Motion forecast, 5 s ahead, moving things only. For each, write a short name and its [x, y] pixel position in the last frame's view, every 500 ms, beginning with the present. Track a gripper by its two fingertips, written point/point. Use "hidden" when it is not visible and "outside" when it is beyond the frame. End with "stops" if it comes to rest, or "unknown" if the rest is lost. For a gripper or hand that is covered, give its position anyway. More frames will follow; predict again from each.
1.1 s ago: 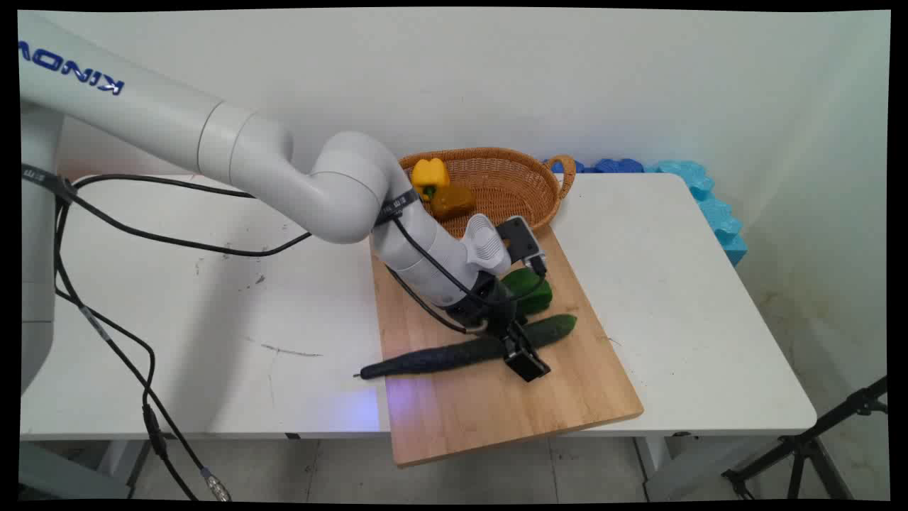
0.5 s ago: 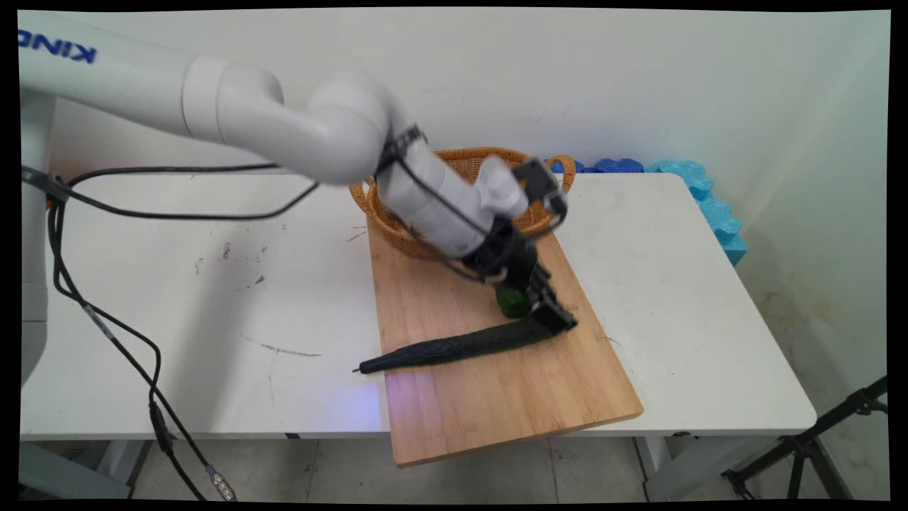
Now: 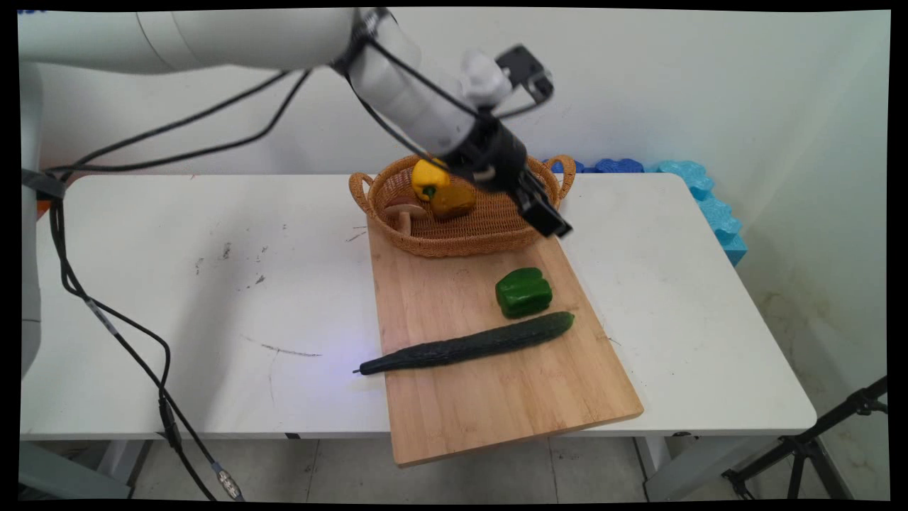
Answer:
brown potato: [453, 202] [453, 202] [453, 202] [453, 202] [453, 202] [452, 205] [454, 207] [463, 184] [464, 172] [453, 193] [435, 239]
robot gripper: [562, 231]/[546, 197] [510, 186]/[498, 156] [483, 185]/[473, 158] [477, 197]/[468, 171] [477, 210]/[468, 185] [477, 218]/[469, 195] [480, 217]/[472, 196] [492, 190]/[484, 171] [498, 176]/[489, 156] [491, 197]/[482, 176] [473, 245]/[465, 223]

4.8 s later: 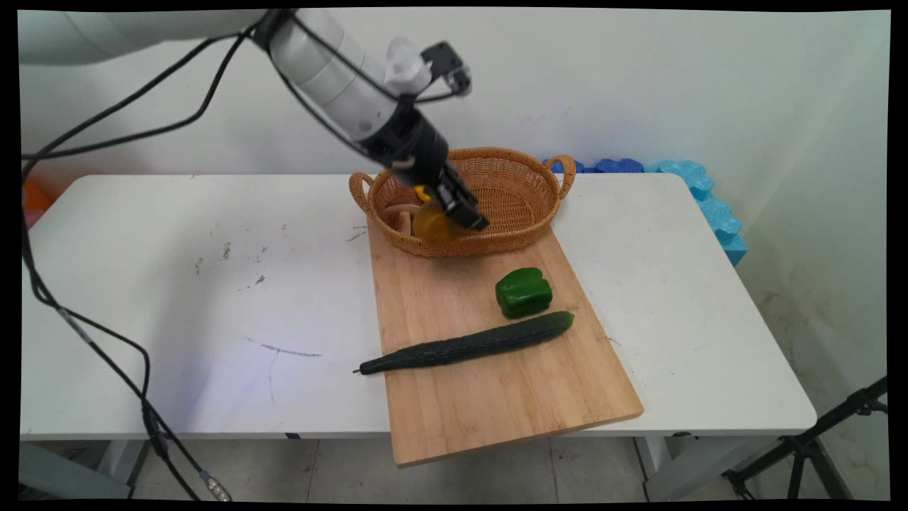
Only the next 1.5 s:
brown potato: [440, 220] [427, 267] [424, 295] [434, 305]
robot gripper: [480, 226]/[471, 204] [462, 274]/[456, 251] [458, 304]/[453, 279] [465, 315]/[460, 285]

